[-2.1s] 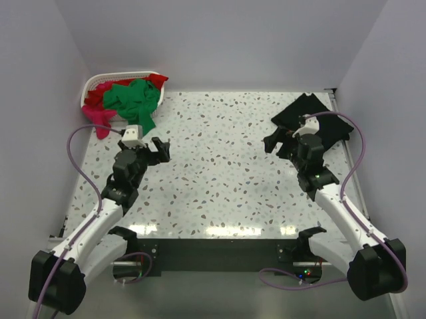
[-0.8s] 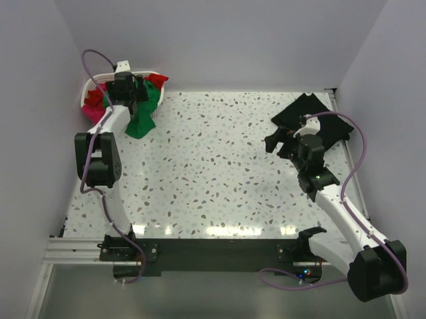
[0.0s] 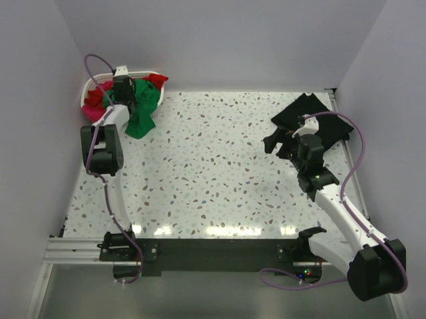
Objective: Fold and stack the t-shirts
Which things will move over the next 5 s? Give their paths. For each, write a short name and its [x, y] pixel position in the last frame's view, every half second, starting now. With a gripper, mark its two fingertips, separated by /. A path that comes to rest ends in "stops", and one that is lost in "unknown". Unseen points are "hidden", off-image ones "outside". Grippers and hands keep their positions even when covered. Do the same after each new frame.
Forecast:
green t-shirt: [133, 104] [147, 111] [160, 119] [174, 126] [188, 155] [188, 155] [189, 155] [193, 154] [207, 153] [212, 152] [212, 152]
robot's left gripper: [125, 99]/[129, 99] [115, 78]/[115, 78] [105, 47]/[105, 47] [155, 68]/[163, 70] [149, 142]/[167, 141] [146, 136]/[164, 134] [147, 135]/[165, 134] stops
robot's right gripper: [265, 139]/[284, 142] [264, 140]/[282, 142] [263, 140]/[281, 143] [262, 140]/[280, 142] [224, 166]/[240, 164] [202, 194]/[216, 188] [202, 189]/[209, 186] [221, 183]/[221, 183] [253, 150]/[258, 149] [222, 186]/[232, 182] [207, 202]/[216, 198]

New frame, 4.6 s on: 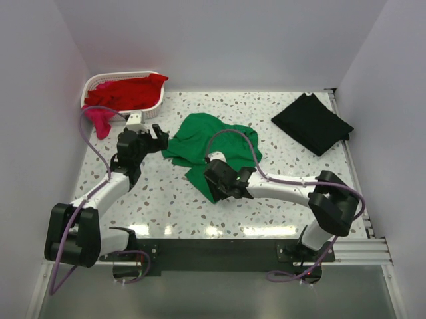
green t-shirt: [212, 152] [212, 152] [212, 152] [217, 148] [224, 146] [226, 147] [226, 147] [223, 145] [218, 145] stops
robot's left gripper: [150, 135]/[167, 134] [150, 136]/[168, 134] [149, 136]/[167, 134] [156, 138]/[174, 137] [169, 143]/[185, 143] [175, 162]/[189, 164] [191, 165]/[193, 165] [181, 124]/[181, 124] [167, 127]/[183, 129] [147, 141]/[161, 140] [154, 164]/[166, 161]
robot's right gripper: [215, 194]/[224, 190] [208, 204]/[217, 200] [216, 201]/[216, 201] [256, 172]/[256, 172] [280, 161]/[280, 161] [278, 162]/[278, 162] [278, 162]/[278, 162] [275, 145]/[275, 145] [280, 142]/[280, 142] [278, 144]/[278, 144] [274, 144]/[274, 144]

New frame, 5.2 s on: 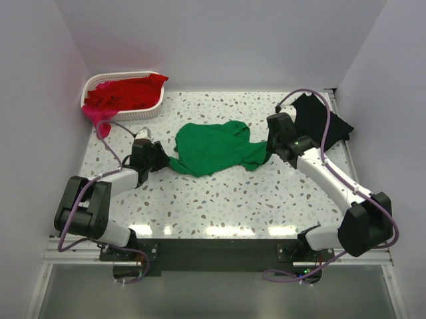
green t-shirt: [216, 148] [216, 148] [216, 148] [212, 143] [203, 134] [208, 141] [209, 146] [209, 148] [208, 151] [209, 127] [211, 118]
robot's left gripper: [158, 162]/[168, 158] [165, 162]/[171, 159] [168, 161]/[168, 161] [151, 127]/[151, 127] [110, 103]/[110, 103] [135, 84]/[135, 84] [124, 65]/[124, 65] [74, 68]/[74, 68] [123, 72]/[123, 72] [101, 76]/[101, 76] [65, 84]/[65, 84]
robot's right gripper: [274, 144]/[274, 144] [274, 145]/[274, 145] [274, 144]/[274, 144] [278, 131]/[278, 131] [319, 109]/[319, 109] [284, 83]/[284, 83] [311, 55]/[311, 55] [379, 62]/[379, 62] [302, 58]/[302, 58] [328, 55]/[328, 55] [372, 48]/[372, 48]

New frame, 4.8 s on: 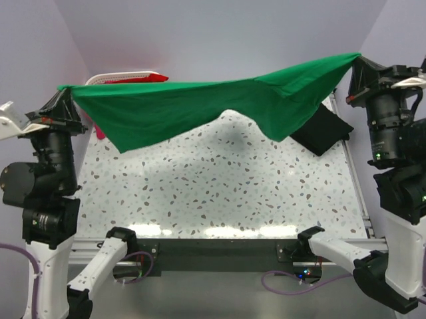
green t-shirt: [210, 105] [215, 146] [215, 172] [215, 179] [215, 178] [214, 177] [210, 173] [211, 169] [211, 167] [211, 167] [209, 161]
robot's left gripper: [66, 86]/[66, 86] [108, 74]/[108, 74] [131, 109]/[153, 105] [141, 139]/[162, 134] [147, 156]/[167, 151] [148, 150]/[167, 145] [147, 143]/[166, 138] [147, 138]/[166, 133] [147, 141]/[167, 136] [148, 162]/[168, 157] [150, 154]/[169, 148]
robot's right gripper: [359, 53]/[359, 53] [324, 33]/[324, 33] [254, 86]/[276, 85] [252, 110]/[273, 112] [245, 141]/[265, 144] [242, 145]/[261, 147] [239, 137]/[257, 140] [236, 126]/[254, 129] [240, 132]/[258, 134] [240, 157]/[259, 158] [237, 148]/[255, 150]

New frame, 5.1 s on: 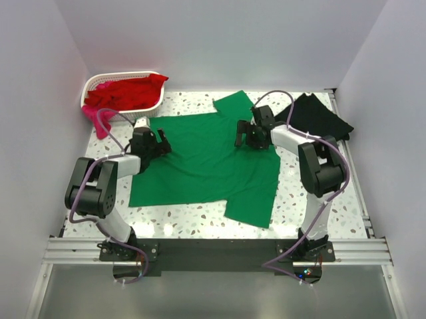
robot's left gripper: [151, 152]/[169, 145] [149, 146]/[168, 139] [130, 165]/[149, 154] [127, 185]/[141, 172] [125, 199]/[136, 185] [128, 202]/[136, 193] [132, 199]/[135, 195] [135, 193]/[135, 192] [137, 188]/[137, 188] stops
robot's right gripper: [236, 145]/[254, 148] [234, 135]/[252, 138] [236, 135]/[254, 138] [243, 135]/[261, 139] [244, 135]/[261, 140] [244, 135]/[261, 139] [244, 135]/[261, 139] [244, 138]/[261, 142] [237, 161]/[256, 161] [256, 196]/[276, 197] [259, 210]/[274, 212]

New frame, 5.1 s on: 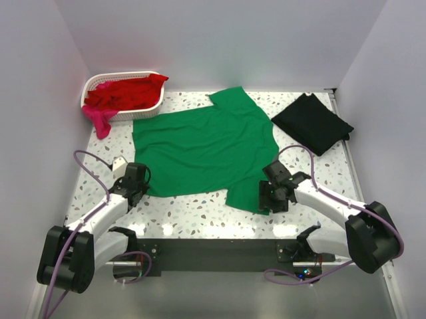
green t-shirt: [208, 152] [208, 152] [209, 154] [209, 155] [209, 155] [208, 152] [208, 147] [209, 140] [209, 136] stops
robot's left gripper: [138, 188]/[139, 188] [137, 188]/[137, 187] [136, 191]/[137, 191] [140, 193]/[140, 192] [139, 194]/[140, 193] [141, 185]/[141, 185] [136, 181]/[136, 181] [134, 168]/[135, 168] [134, 164]/[134, 163] [138, 151]/[139, 151] [127, 157]/[146, 147]
robot's right gripper: [259, 210]/[272, 212] [265, 212]/[265, 212] [266, 216]/[266, 216] [266, 217]/[266, 217] [265, 217]/[265, 217] [264, 184]/[264, 184] [261, 152]/[261, 152] [263, 129]/[263, 129] [263, 122]/[263, 122] [261, 121]/[261, 121] [258, 123]/[276, 126]

